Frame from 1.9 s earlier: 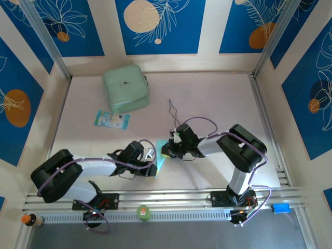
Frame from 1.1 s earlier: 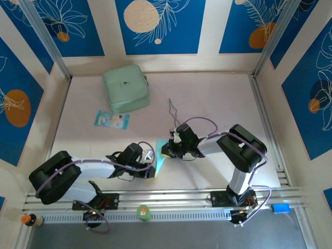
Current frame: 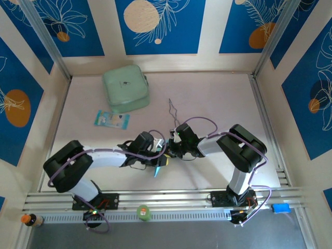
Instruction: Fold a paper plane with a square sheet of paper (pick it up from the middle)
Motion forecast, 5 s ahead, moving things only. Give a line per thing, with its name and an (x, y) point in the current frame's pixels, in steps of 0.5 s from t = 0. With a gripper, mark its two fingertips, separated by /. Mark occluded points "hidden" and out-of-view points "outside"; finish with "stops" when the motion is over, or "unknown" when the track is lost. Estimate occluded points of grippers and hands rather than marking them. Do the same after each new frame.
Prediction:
robot's left gripper: (167, 163)/(167, 163) (163, 163)/(163, 163) (163, 161)/(163, 161) (161, 161)/(161, 161) stops
robot's right gripper: (162, 152)/(163, 153) (162, 152)/(163, 153) (162, 152)/(163, 153) (162, 152)/(163, 152) (167, 147)/(168, 148) (160, 154)/(161, 155) (165, 149)/(166, 149) (170, 145)/(171, 145) (175, 140)/(176, 140) (172, 136)/(173, 136) (165, 151)/(165, 151)

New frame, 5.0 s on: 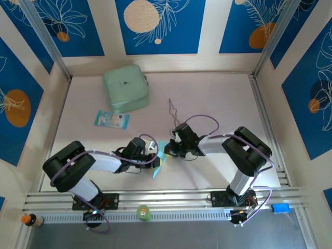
robot's left gripper: (161, 163)/(161, 163) (160, 162)/(160, 162) (162, 167)/(162, 167) (155, 172)/(156, 172) (147, 179)/(147, 179) (158, 166)/(159, 166) (154, 174)/(155, 174) (151, 174)/(152, 174) (164, 160)/(165, 160) (162, 163)/(163, 163) (153, 170)/(154, 170)

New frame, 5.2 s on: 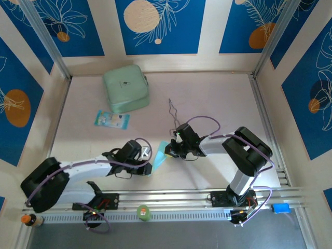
robot's left gripper: (150, 170)/(151, 171) (152, 167)/(155, 167) (153, 167)/(153, 167) (153, 167)/(153, 167) (154, 167)/(154, 167) (154, 167)/(154, 167) (155, 171)/(156, 171) (150, 162)/(155, 161) (153, 163)/(157, 163) stops
robot's right gripper: (166, 152)/(166, 152) (166, 152)/(166, 152) (162, 153)/(163, 153) (164, 155)/(164, 155) (169, 148)/(169, 148) (179, 141)/(180, 141) (172, 149)/(175, 151) (173, 155)/(177, 157) (171, 159)/(174, 160) (168, 159)/(172, 160) (167, 161)/(170, 162)

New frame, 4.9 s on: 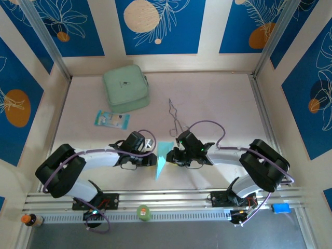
light blue paper plane: (163, 156) (164, 156) (164, 156) (164, 156) (165, 156) (165, 156) (160, 148) (148, 150) (146, 153) stops
robot's left gripper: (154, 162)/(156, 162) (154, 162)/(157, 162) (154, 163)/(158, 162) (156, 164)/(158, 164) (159, 164)/(161, 164) (160, 164)/(162, 163) (160, 159)/(160, 159) (143, 155)/(143, 155) (141, 159)/(142, 159) (143, 159)/(144, 160) (143, 160)/(145, 160)

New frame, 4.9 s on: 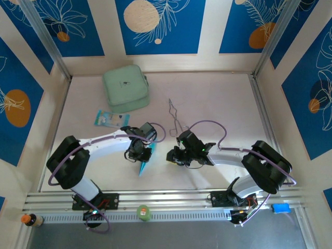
robot's left gripper: (143, 160)/(145, 160) (144, 160)/(146, 161) (143, 161)/(146, 162) (142, 161)/(146, 161) (138, 158)/(145, 159) (137, 158)/(145, 158) (133, 148)/(144, 147) (111, 142)/(122, 139) (90, 128)/(108, 126) (96, 124)/(113, 124) (95, 120)/(113, 120)
robot's right gripper: (168, 159)/(170, 160) (168, 159)/(170, 160) (168, 159)/(170, 160) (168, 159)/(170, 160) (168, 157)/(171, 158) (169, 157)/(171, 158) (177, 151)/(180, 152) (206, 131)/(213, 134) (216, 118)/(228, 120) (210, 117)/(226, 117) (210, 116)/(226, 116)

